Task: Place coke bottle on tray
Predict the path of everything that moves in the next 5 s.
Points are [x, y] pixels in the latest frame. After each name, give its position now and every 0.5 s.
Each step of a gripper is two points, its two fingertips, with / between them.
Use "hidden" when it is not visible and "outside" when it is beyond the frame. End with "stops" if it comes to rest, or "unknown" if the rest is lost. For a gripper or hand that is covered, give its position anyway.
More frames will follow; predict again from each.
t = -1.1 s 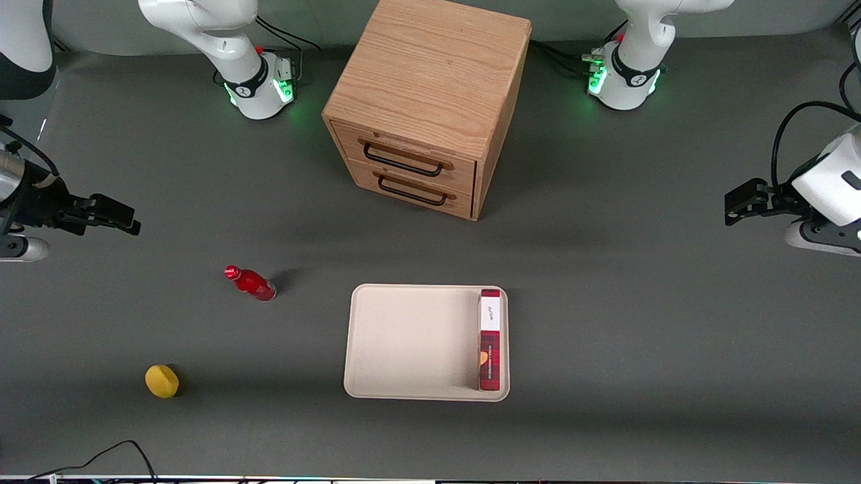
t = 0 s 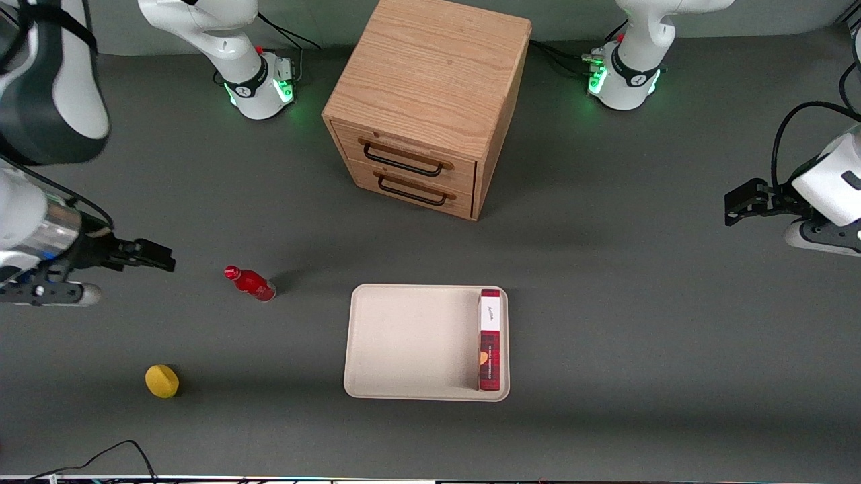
red coke bottle: [252, 284] [252, 284] [252, 284] [252, 284] [250, 285] [224, 270] [192, 245] [246, 260] [313, 296] [339, 325] [365, 354]
gripper: [126, 265]/[172, 266] [189, 284]/[229, 283] [210, 274]/[247, 271] [213, 275]/[246, 272] [226, 275]/[239, 274] [203, 267]/[217, 266] [138, 226]/[155, 226] [206, 254]/[222, 254] [313, 304]/[328, 304] [340, 342]/[354, 341] [343, 348]/[357, 346]

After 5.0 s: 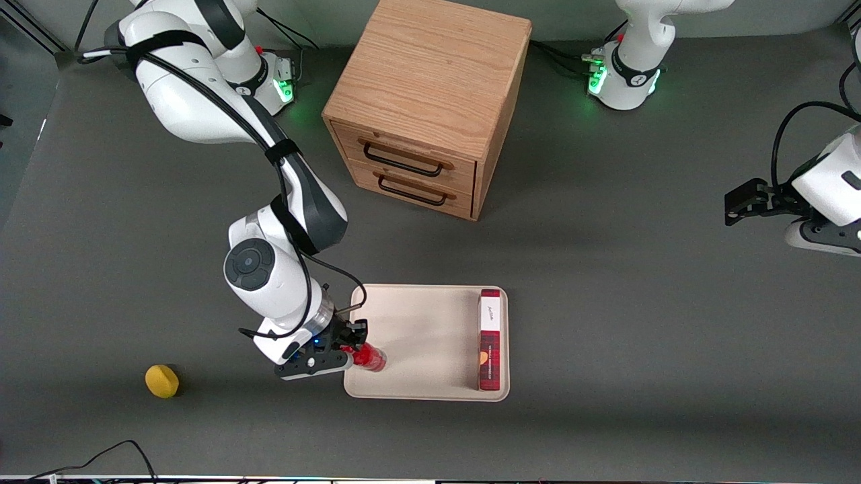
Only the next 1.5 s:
gripper: [343, 349]/[356, 347] [338, 355]/[353, 353] [322, 360]/[361, 353] [250, 319]/[296, 316]

